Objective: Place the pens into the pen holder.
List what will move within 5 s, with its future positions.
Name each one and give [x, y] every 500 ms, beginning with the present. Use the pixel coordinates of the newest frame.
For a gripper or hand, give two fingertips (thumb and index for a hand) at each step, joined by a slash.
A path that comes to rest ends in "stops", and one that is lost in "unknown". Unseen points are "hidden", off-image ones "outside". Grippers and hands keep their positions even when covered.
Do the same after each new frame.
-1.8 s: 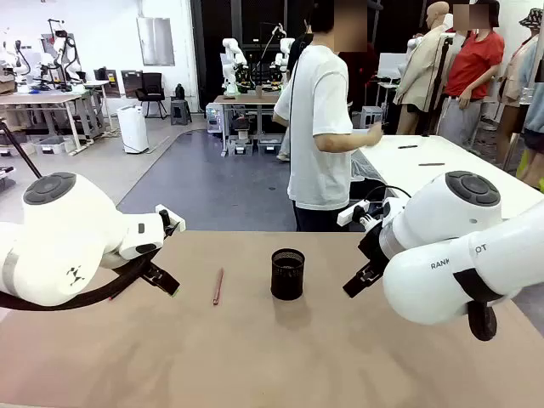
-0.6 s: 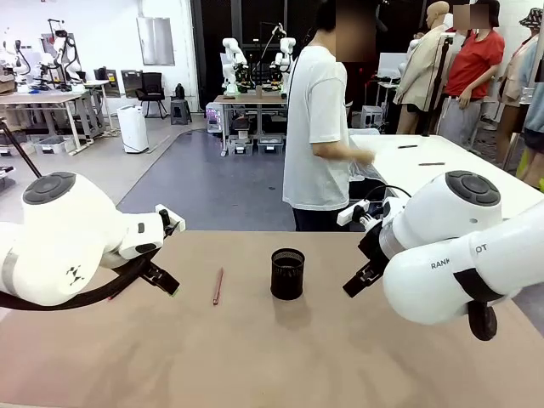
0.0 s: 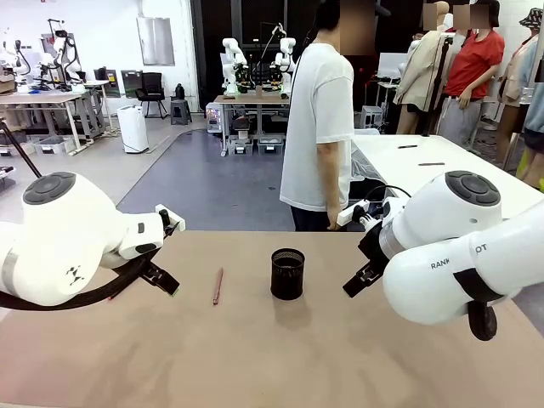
hand on the left: [340, 224]/[334, 229] [347, 223]/[339, 228] stops
robot's left gripper: [174, 293]/[147, 275] [174, 293]/[147, 275] [190, 293]/[164, 277] [186, 261]/[167, 249] [163, 255]/[149, 241] [154, 238]/[139, 225] [149, 236]/[135, 222] [126, 212]/[112, 198] [116, 207]/[102, 193] stops
robot's right gripper: [374, 272]/[347, 292] [374, 272]/[347, 292] [358, 284]/[331, 305] [349, 265]/[328, 283] [371, 211]/[356, 225] [383, 194]/[369, 210] [389, 194]/[376, 209] [414, 177]/[407, 191] [423, 163]/[417, 176] stops

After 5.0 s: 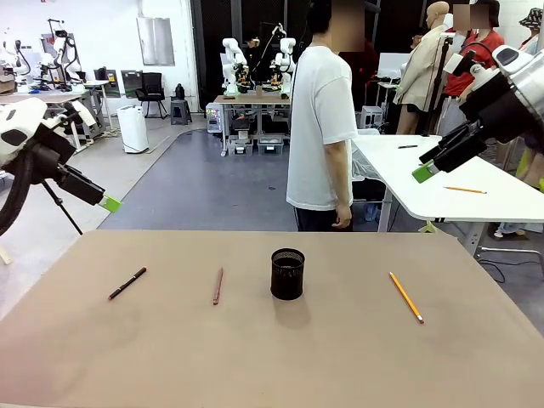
black pen with red ends: [408, 147] [408, 147] [408, 147] [408, 147] [408, 147] [408, 147] [407, 147] [406, 147] [391, 133] [382, 130] [377, 128]
hand on the left: [349, 222]/[340, 227] [350, 222]/[341, 227] [351, 222]/[341, 227] [352, 222]/[342, 227] [352, 223]/[343, 228] [350, 223]/[340, 228] [347, 222]/[337, 227] [343, 221]/[333, 225] [374, 189]/[368, 197] [382, 148]/[379, 156] [388, 127]/[386, 134]
hand on the right: outside outside outside outside [362, 143]/[363, 149] [370, 144]/[372, 149] [383, 145]/[387, 148] [395, 147]/[402, 148] [382, 134]/[386, 137] [377, 131]/[381, 134] [374, 130]/[379, 133]
robot's left gripper: [116, 208]/[103, 194] [116, 208]/[103, 194] [113, 222]/[89, 209] [111, 239]/[83, 229] [112, 240]/[84, 230] [167, 256]/[132, 250] [193, 258]/[157, 253] [214, 258]/[180, 254] [211, 256]/[177, 251] [236, 270]/[203, 271] [235, 272]/[204, 271]

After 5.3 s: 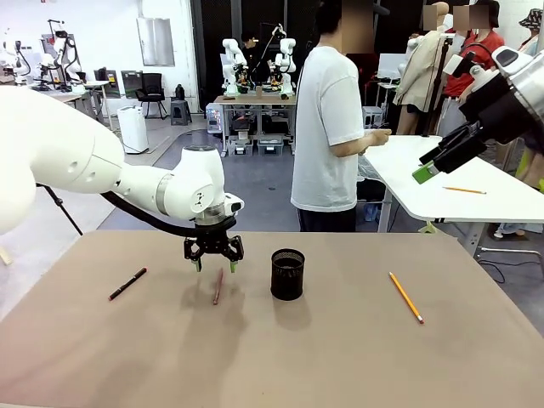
pink pen: [218, 286] [218, 286] [220, 285] [233, 271] [248, 231] [264, 190] [267, 189] [278, 202] [294, 218] [299, 230] [297, 239]
black pen with red ends: hidden [394, 148] [397, 157] [393, 155] [389, 149] [384, 143] hidden hidden hidden hidden [377, 132]
pink pen: [431, 164] [431, 164] [430, 164] [424, 161] [407, 153] [390, 145] hidden hidden hidden hidden [377, 133]
yellow pencil: [465, 190] [465, 190] [465, 190] [465, 190] [465, 190] [465, 190] [465, 190] [461, 188] [453, 185] [426, 173] [385, 156]
hand on the left: [390, 131]/[388, 139] [397, 149]/[395, 156] [398, 156]/[395, 162] [396, 154]/[393, 161] [393, 149]/[391, 156] [390, 144]/[388, 151] [413, 154]/[413, 161] [431, 166]/[431, 173] [443, 177]/[441, 184] [426, 171]/[423, 178] [391, 152]/[387, 161]
hand on the right: [375, 132]/[381, 135] [395, 144]/[402, 146] [419, 155]/[427, 154] [410, 159]/[417, 158] [397, 150]/[403, 152] [384, 142]/[389, 145] outside outside outside outside [374, 133]/[378, 135]
robot's left gripper: [234, 271]/[203, 270] [229, 277]/[208, 276] [223, 277]/[218, 277] [243, 264]/[240, 264] [258, 231]/[255, 232] [272, 169]/[270, 169] [271, 171]/[269, 170] [288, 192]/[286, 190] [302, 206]/[301, 204] [305, 217]/[304, 215] [301, 226]/[300, 224]

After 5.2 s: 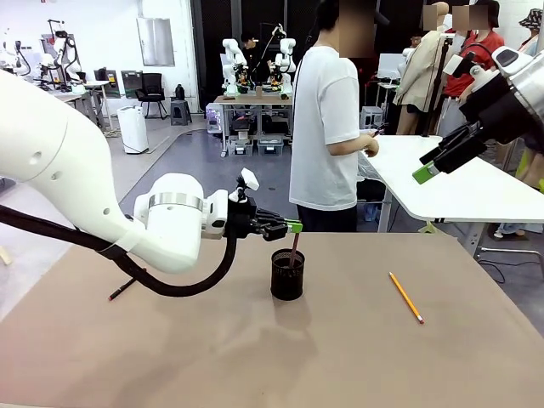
pink pen: [296, 243] [292, 255] [288, 264] stops
black pen with red ends: [377, 132] [372, 136] [368, 139] hidden hidden [320, 169] [329, 177] [296, 202] [280, 249] [282, 269] [282, 269]
pink pen: [377, 133] [372, 137] [368, 140] hidden hidden [323, 170] [337, 181] [343, 185] [338, 187] [323, 200] [305, 218]
yellow pencil: [369, 150] [363, 154] [359, 158] hidden [348, 154] hidden hidden hidden hidden hidden hidden
hand on the left: [377, 145]/[373, 154] [370, 151]/[367, 161] [367, 153]/[363, 164] [371, 143]/[365, 154] [345, 155]/[341, 164] [317, 167]/[312, 174] [321, 174]/[316, 181] [286, 187]/[281, 196] [274, 218]/[264, 226] [276, 230]/[266, 237] [275, 227]/[267, 234]
hand on the right: [374, 133]/[378, 135] [371, 136]/[376, 137] [368, 139]/[373, 140] [362, 142]/[367, 146] [342, 154]/[345, 159] [322, 166]/[318, 175] [336, 177]/[332, 185] [343, 181]/[338, 189] [337, 182]/[333, 191] [335, 185]/[330, 195] [337, 189]/[333, 199]
robot's left gripper: [301, 227]/[299, 225] [302, 231]/[295, 222] [299, 234]/[288, 218] [289, 227]/[277, 213] [250, 224]/[236, 207] [163, 255]/[142, 237] [136, 238]/[104, 223] [151, 248]/[120, 235] [151, 246]/[120, 233] [143, 265]/[115, 252] [138, 266]/[112, 254]

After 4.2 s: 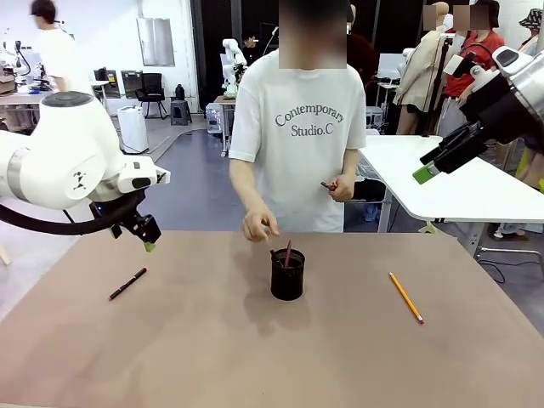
black pen with red ends: [128, 284] [128, 284] [128, 284] [128, 284] [128, 284] [128, 284] [128, 284] [132, 282] [139, 279] [160, 267] [164, 264]
pink pen: [334, 189] [316, 207] [298, 226] [280, 244] [285, 270] stops
yellow pencil: hidden hidden hidden [337, 201] [322, 196] [309, 198] [269, 193] [277, 234] [282, 267] stops
hand on the left: [277, 232]/[265, 239] [276, 229]/[267, 236] [274, 225]/[268, 233] [273, 222]/[269, 229] [309, 174]/[306, 183] [314, 183]/[307, 189] [261, 173]/[258, 178] [284, 179]/[277, 184] [294, 191]/[283, 196] [251, 226]/[242, 232] outside
hand on the right: [333, 183]/[329, 192] [335, 186]/[331, 196] [338, 190]/[333, 201] [340, 194]/[336, 205] [325, 184]/[319, 197] [309, 189]/[303, 202] [346, 228]/[354, 232] [345, 231]/[351, 236] [345, 234]/[348, 239] outside outside
robot's left gripper: [149, 251]/[119, 238] [141, 267]/[115, 254] [138, 266]/[113, 253] [144, 270]/[120, 259] [149, 275]/[126, 264] [151, 279]/[129, 268] [149, 280]/[134, 272] [144, 278]/[139, 276] [159, 273]/[157, 272] [175, 259]/[173, 259] [175, 259]/[173, 259]

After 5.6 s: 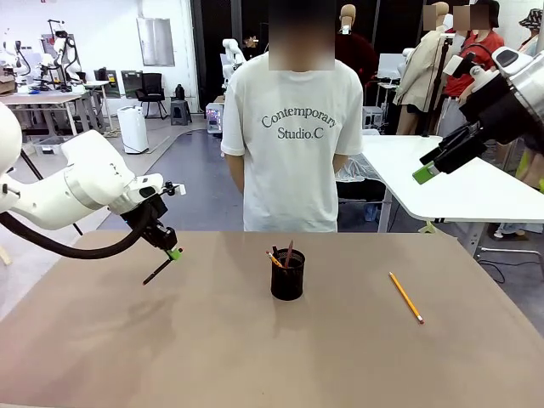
black pen with red ends: [162, 267] [185, 258] [210, 203] [205, 179] [225, 191] [246, 202] [260, 209] [270, 213] [280, 218] [290, 232] [293, 240]
robot's left gripper: [178, 258]/[175, 257] [199, 247]/[197, 247] [215, 181]/[214, 181] [208, 163]/[209, 163] [210, 172]/[211, 171] [250, 201]/[251, 197] [267, 194]/[267, 191] [266, 194]/[266, 191] [283, 206]/[283, 202] [294, 216]/[295, 212] [297, 228]/[298, 225]

